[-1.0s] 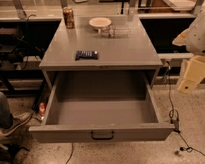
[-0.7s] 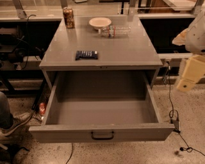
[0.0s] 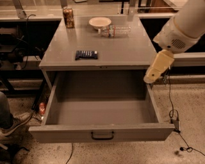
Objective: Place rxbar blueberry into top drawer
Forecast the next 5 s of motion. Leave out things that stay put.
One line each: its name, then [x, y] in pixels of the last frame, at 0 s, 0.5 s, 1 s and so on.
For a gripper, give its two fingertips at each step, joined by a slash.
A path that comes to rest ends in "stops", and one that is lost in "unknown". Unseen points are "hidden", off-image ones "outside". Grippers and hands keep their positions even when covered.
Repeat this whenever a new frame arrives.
dark blue rxbar blueberry bar: [86, 55] [86, 55] [86, 55] [86, 55] [86, 55] [86, 55] [86, 55] [86, 55] [86, 55] [89, 55] [98, 54]
robot gripper: [147, 81]/[154, 40] [136, 74]/[146, 36] [125, 67]/[137, 33] [107, 56]/[115, 23] [96, 54]/[102, 25] [90, 55]/[96, 30] [86, 58]/[92, 35] [83, 60]/[89, 40] [82, 62]/[87, 45] [86, 60]/[90, 46] [95, 57]/[98, 47]

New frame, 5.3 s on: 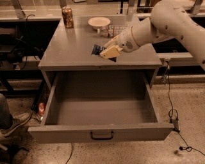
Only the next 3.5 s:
dark blue rxbar blueberry bar: [104, 53] [103, 56] [102, 71] [99, 90] [92, 101] [89, 100] [87, 100] [85, 101]
robot gripper: [101, 55]/[103, 47] [100, 58]/[103, 50] [98, 73]/[101, 65] [94, 92]/[98, 85] [88, 102]/[92, 96] [85, 101]/[89, 95] [82, 101]/[88, 93] [79, 101]/[86, 90]

